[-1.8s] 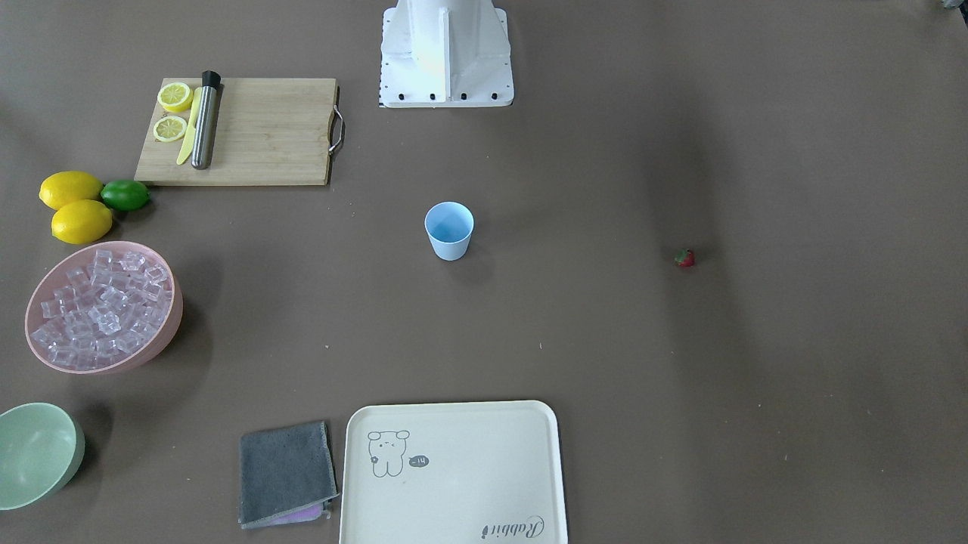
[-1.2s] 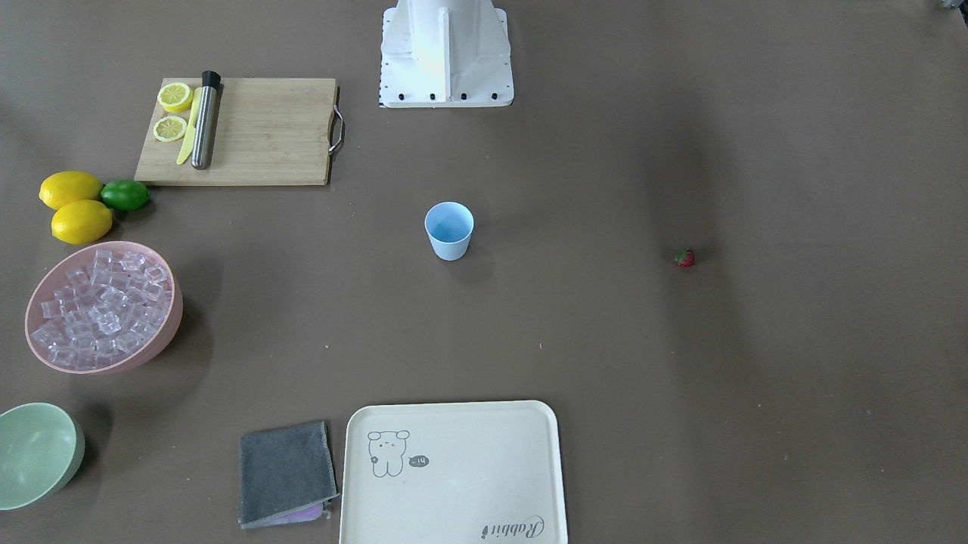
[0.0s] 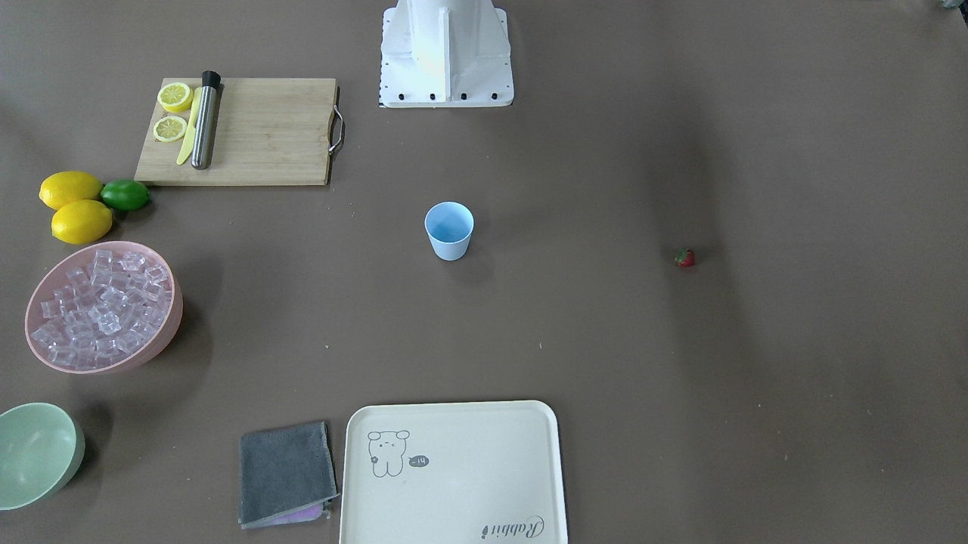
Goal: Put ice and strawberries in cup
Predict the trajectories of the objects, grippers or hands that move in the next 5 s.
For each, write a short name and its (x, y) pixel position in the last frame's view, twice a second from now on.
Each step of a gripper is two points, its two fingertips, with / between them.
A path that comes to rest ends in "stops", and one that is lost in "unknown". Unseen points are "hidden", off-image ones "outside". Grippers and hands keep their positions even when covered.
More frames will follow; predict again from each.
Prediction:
robot's right gripper: outside outside outside outside (18, 285)/outside (112, 286)/(44, 320) (130, 309)/(80, 338) (119, 315)/(80, 337) (121, 313)/(81, 334) (125, 311)/(87, 331) (131, 309)/(94, 328)

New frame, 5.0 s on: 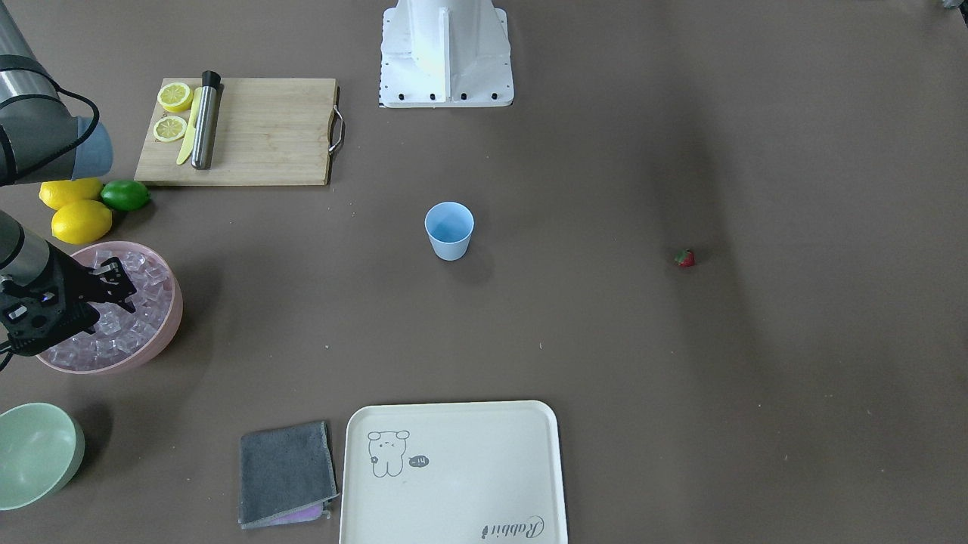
clear ice cube: (109, 322) (106, 323) (103, 324) (93, 321) (109, 303) (183, 273) (279, 254) (376, 235) (449, 221) hidden hidden
robot's right gripper: (131, 309)/(94, 328) (131, 310)/(95, 328) (121, 316)/(98, 328) (100, 321)/(78, 331) (104, 306)/(81, 316) (219, 253)/(199, 261) (398, 204)/(378, 209) (452, 225)/(434, 230) (462, 219)/(445, 224) (463, 220)/(441, 225) (470, 212)/(415, 226)

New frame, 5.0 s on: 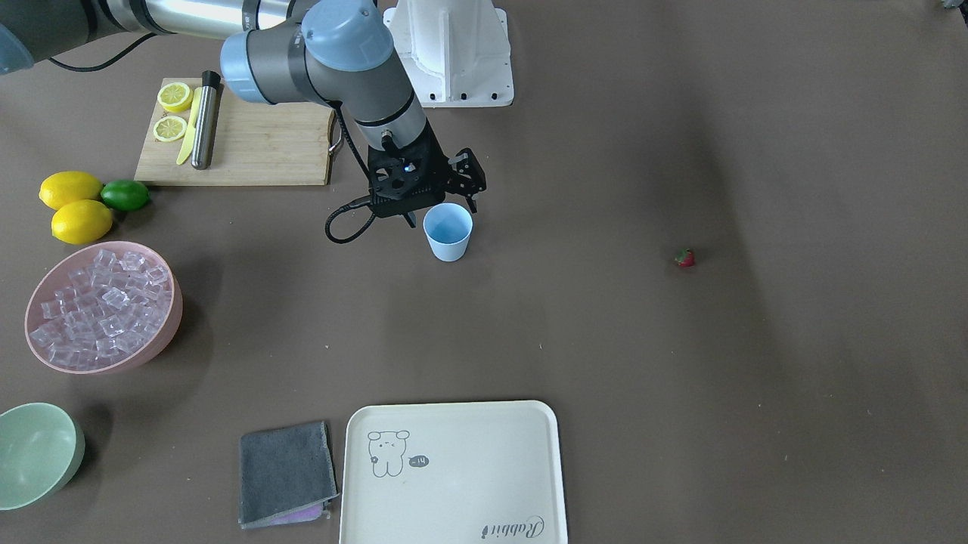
robot's right gripper: (471, 212)/(416, 225) (335, 270)/(273, 288) (174, 296)/(100, 324) (131, 299)/(61, 326) (130, 323)/(72, 347) (130, 331)/(87, 349) (129, 323)/(83, 342) (137, 317)/(95, 334) (143, 313)/(106, 329) (135, 313)/(107, 325) (124, 318)/(106, 325)

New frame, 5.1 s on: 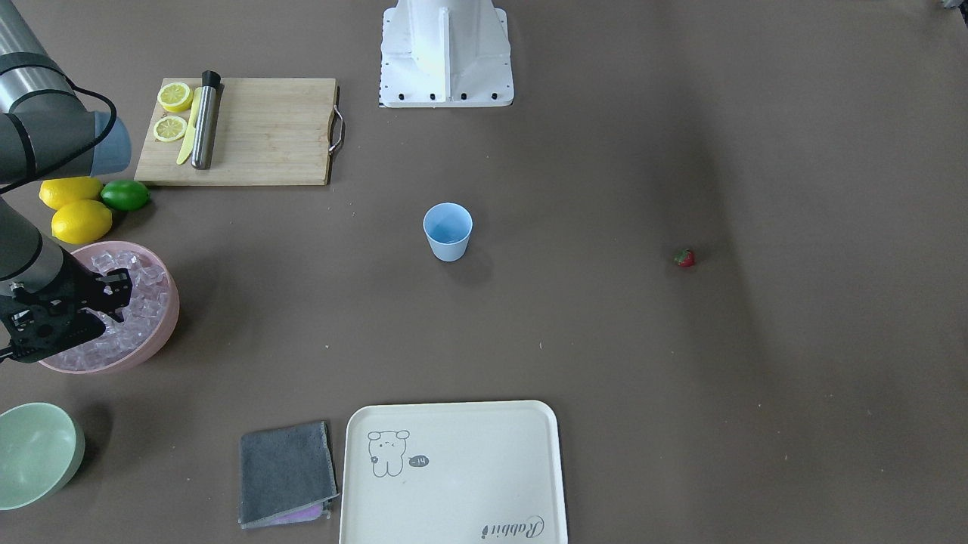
clear ice cube: (110, 322) (185, 253) (274, 204) (391, 194) (438, 197) (445, 208) (447, 222) (449, 234) stops
robot's right gripper: (119, 318)/(101, 325) (119, 263)/(99, 270) (324, 187)/(308, 193) (439, 185)/(424, 189) (447, 200)/(432, 203) (456, 208)/(441, 211) (464, 208)/(426, 213) (431, 218)/(375, 232) (203, 279)/(137, 304) (86, 310)/(15, 341) (107, 306)/(44, 337)

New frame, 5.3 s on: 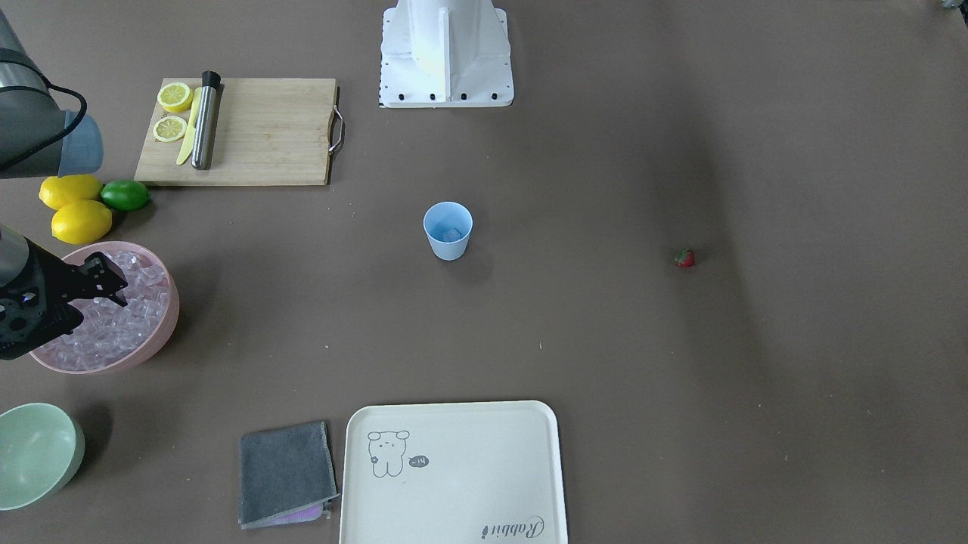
clear ice cube: (109, 299) (109, 299) (112, 298) (111, 300) (106, 305) (115, 294) (168, 253) (266, 246) (364, 239) (450, 232) (452, 231)
robot's right gripper: (123, 300)/(67, 329) (128, 295)/(88, 319) (124, 289)/(85, 314) (130, 289)/(95, 312) (121, 297)/(107, 306) (110, 306)/(94, 315) (204, 244)/(186, 251) (392, 214)/(377, 217) (451, 222)/(437, 223) (462, 221)/(434, 223) (440, 228)/(380, 233)

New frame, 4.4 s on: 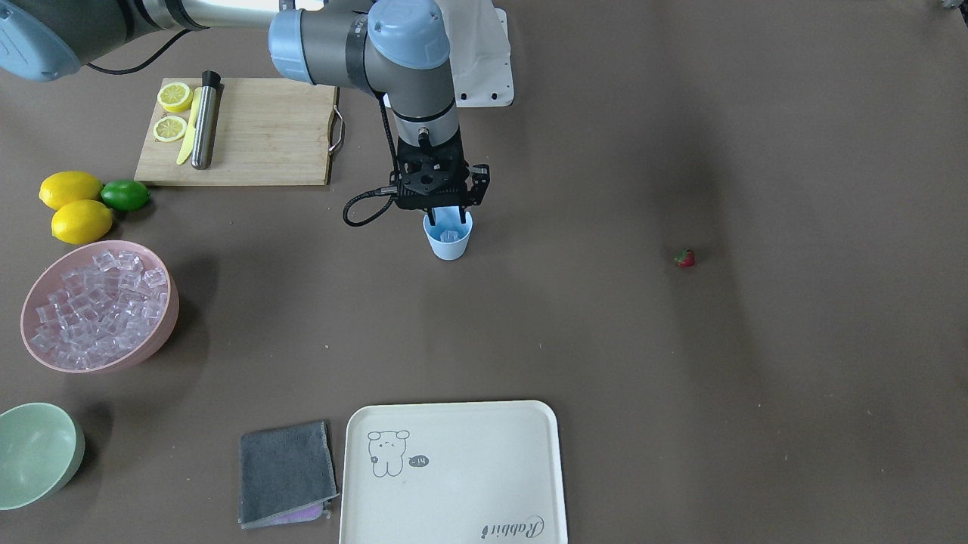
robot's left gripper: outside outside outside/(944, 282) (855, 307)/(791, 286) (781, 284)/(723, 268) (721, 269)/(670, 253) (707, 268)/(658, 253) (707, 274)/(663, 259) (707, 268)/(675, 257) (707, 265)/(678, 255) (698, 265)/(679, 259)
robot's right gripper: (457, 222)/(439, 223) (454, 222)/(395, 228) (293, 273)/(223, 279) (93, 297)/(11, 307) (40, 287)/outside (46, 285)/outside stops

